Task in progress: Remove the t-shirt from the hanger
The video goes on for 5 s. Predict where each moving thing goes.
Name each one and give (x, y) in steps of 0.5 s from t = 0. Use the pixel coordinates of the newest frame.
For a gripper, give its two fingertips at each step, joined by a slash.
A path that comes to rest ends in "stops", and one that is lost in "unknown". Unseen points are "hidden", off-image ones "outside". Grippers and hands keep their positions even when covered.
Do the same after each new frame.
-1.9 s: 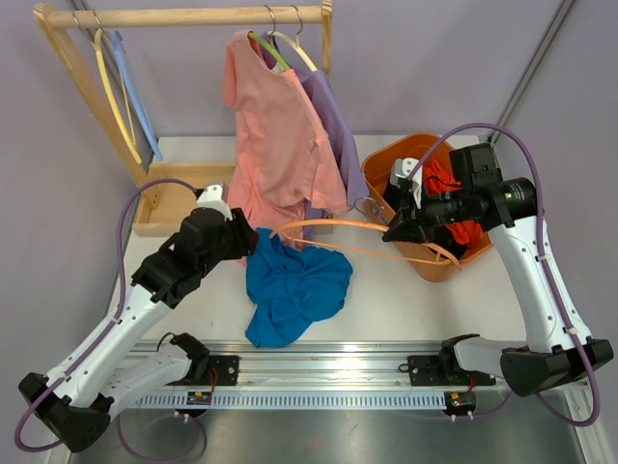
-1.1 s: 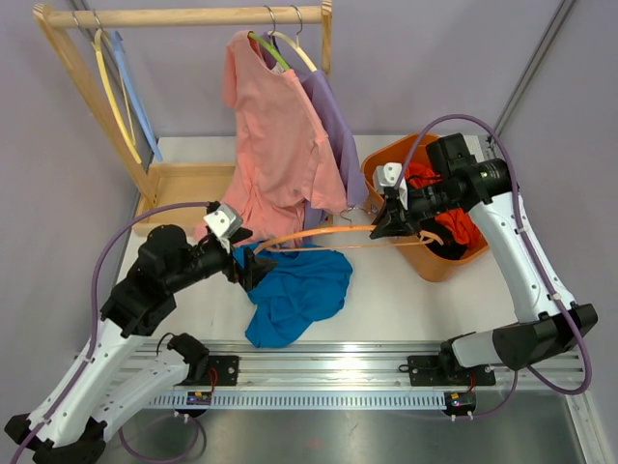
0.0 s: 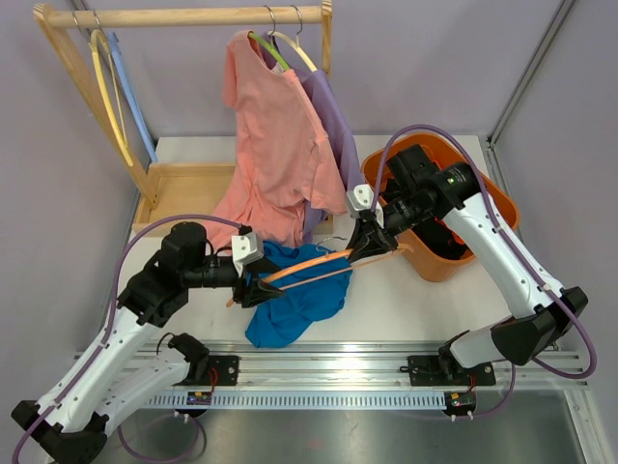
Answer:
orange hanger: (320, 265) (320, 265) (319, 264) (313, 259) (301, 260) (250, 214) (191, 159) (185, 153) (176, 111) (168, 89) (164, 82)
robot's left gripper: (281, 272)/(285, 292) (280, 278)/(281, 286) (278, 279)/(278, 283) (275, 277)/(276, 281) (264, 281)/(265, 285) (220, 250)/(223, 254) (178, 211)/(182, 213) (181, 190)/(186, 190) (179, 136)/(183, 135) (176, 105)/(180, 103) (171, 104)/(175, 102)
robot's right gripper: (346, 258)/(345, 256) (346, 260)/(345, 258) (345, 259)/(344, 257) (347, 259)/(344, 252) (374, 217)/(370, 186) (416, 166)/(430, 141) (414, 174)/(429, 155) (411, 177)/(426, 161) (410, 181)/(425, 164) (409, 183)/(423, 167) (408, 184)/(421, 169)

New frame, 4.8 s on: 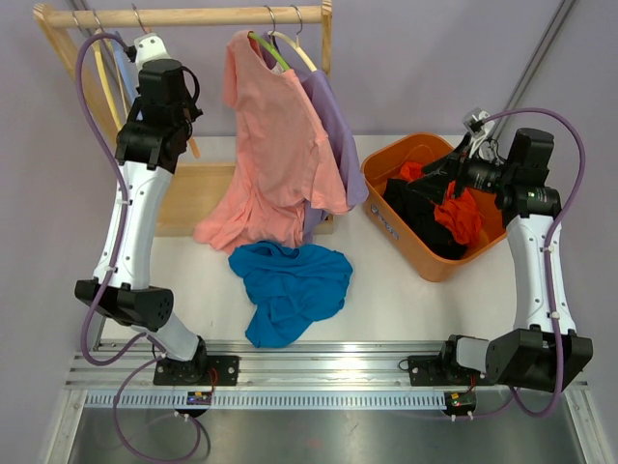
orange hanger: (164, 82) (163, 83) (162, 84) (160, 90) (157, 93) (151, 93) stops
blue t-shirt: (292, 288) (292, 288) (292, 288) (292, 288) (292, 288) (295, 290) (303, 296) (366, 202) (430, 132) (424, 161) (413, 184)
robot's left gripper: (175, 104)/(179, 102) (171, 109)/(179, 104) (157, 107)/(191, 87) (160, 163)/(199, 154) (178, 248)/(212, 243) (179, 266)/(213, 259) (180, 274)/(214, 267) (190, 265)/(222, 259) (196, 256)/(228, 252) (196, 255)/(228, 251) (201, 249)/(232, 245)
robot's right gripper: (408, 185)/(421, 169) (408, 187)/(420, 172) (399, 205)/(407, 185) (358, 275)/(344, 241) (324, 304)/(315, 274) (317, 300)/(317, 283) (325, 284)/(325, 284) (387, 153)/(387, 153) (478, 66)/(478, 66) (451, 141)/(451, 141) (413, 192)/(414, 192)

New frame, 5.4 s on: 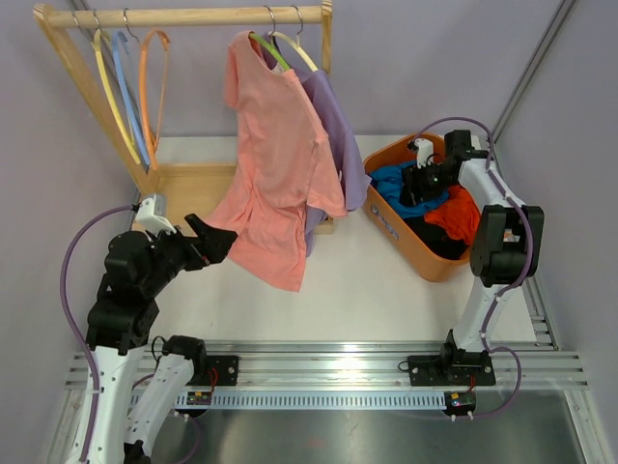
robot's left gripper: (207, 239)/(235, 232) (212, 241)/(239, 234) (210, 245)/(237, 238) (209, 246)/(236, 239) (209, 247)/(236, 238) (209, 250)/(235, 240) stops
robot's right gripper: (399, 206)/(413, 200) (418, 144)/(439, 128) (374, 143)/(385, 112) (308, 172)/(315, 142) (272, 131)/(290, 107) (276, 98)/(301, 80) (277, 103)/(298, 89) (280, 104)/(294, 94) (279, 94)/(293, 83) (275, 97)/(296, 83) (278, 102)/(292, 93)

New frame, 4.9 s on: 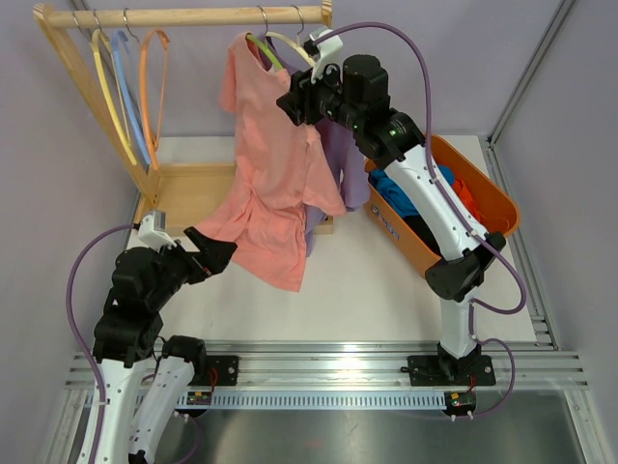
pink t-shirt: (270, 169) (272, 169) (272, 169) (272, 169) (272, 167) (273, 162) (288, 181) (317, 238) (322, 246) (323, 247) (322, 251)
green hanger: (270, 69) (271, 69) (271, 69) (270, 69) (267, 65) (261, 59) (273, 99) (301, 213) (304, 241) stops
robot's left gripper: (209, 253)/(235, 243) (209, 254)/(234, 244) (209, 254)/(234, 244) (209, 254)/(234, 244) (209, 253)/(234, 244) (209, 255)/(234, 245) (207, 253)/(234, 247) (210, 232)/(241, 249) (241, 231)/(262, 259) (253, 236)/(266, 260) (264, 250)/(264, 252)
robot's right gripper: (278, 102)/(292, 93) (278, 101)/(293, 91) (283, 100)/(300, 90) (290, 108)/(300, 103) (297, 99)/(300, 98) (292, 88)/(295, 86) (315, 122)/(317, 120) (360, 221)/(361, 218) (368, 250)/(368, 247) (362, 246)/(362, 243) (363, 236)/(363, 234)

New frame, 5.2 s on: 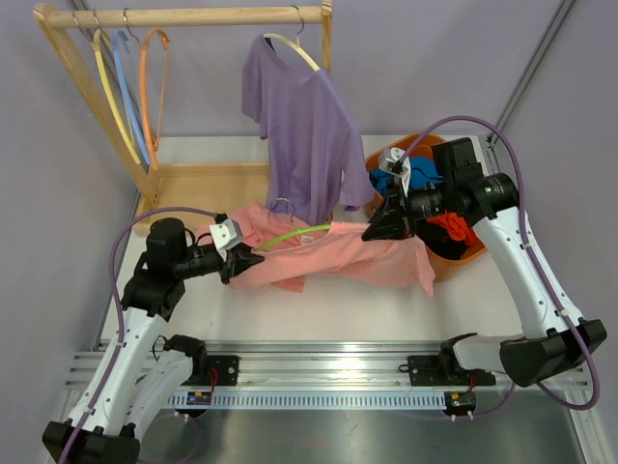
pink t-shirt: (321, 253) (310, 262) (305, 268) (307, 268) (308, 268) (309, 268) (310, 268) (315, 267) (325, 264) stops
green hanger: (301, 237) (306, 241) (312, 245) (315, 245) (315, 244) (316, 244) (318, 245) (325, 245) (334, 238) (338, 233) (339, 228)
robot's left gripper: (264, 254)/(265, 257) (261, 257)/(262, 260) (268, 252)/(269, 255) (269, 249)/(270, 252) (269, 249)/(270, 252) (270, 246)/(271, 249) (270, 247)/(271, 250) (255, 230)/(270, 253) (242, 219)/(269, 232) (245, 235)/(270, 226) (253, 235)/(272, 216)
robot's right gripper: (362, 236)/(362, 233) (359, 240)/(357, 222) (332, 240)/(328, 224) (324, 247)/(320, 233) (321, 245)/(319, 238) (319, 250)/(317, 242) (318, 245)/(318, 245) (333, 243)/(333, 242) (340, 238)/(340, 237) (348, 235)/(348, 234) (351, 226)/(351, 225)

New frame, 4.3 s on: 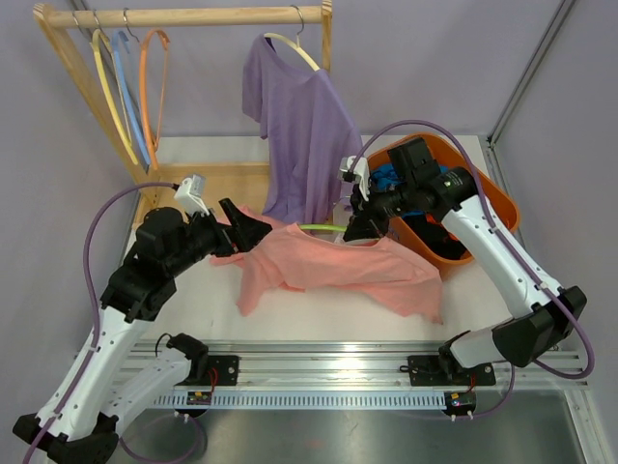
pink t-shirt: (327, 264) (326, 261) (325, 259) (321, 261) (320, 262) (319, 263) (318, 263) (315, 261) (306, 246) (293, 226) (290, 222)
green hanger: (338, 235) (338, 229) (339, 224) (332, 227) (330, 226) (325, 225) (321, 223) (319, 221) (318, 207) (318, 188) (321, 187)
robot's left gripper: (244, 230)/(270, 225) (247, 237)/(268, 221) (273, 232)/(296, 213) (279, 224)/(297, 212) (283, 226)/(298, 218) (283, 220)/(294, 215) (277, 216)/(285, 212) (281, 209)/(281, 208) (299, 186)/(300, 186) (301, 156)/(301, 156) (249, 149)/(250, 149)
robot's right gripper: (345, 235)/(345, 234) (353, 230)/(353, 229) (342, 223)/(343, 222) (334, 227)/(334, 226) (334, 227)/(334, 226) (331, 226)/(332, 226) (324, 227)/(325, 226) (322, 225)/(323, 224) (322, 218)/(322, 217) (314, 189)/(314, 188) (322, 193)/(323, 191)

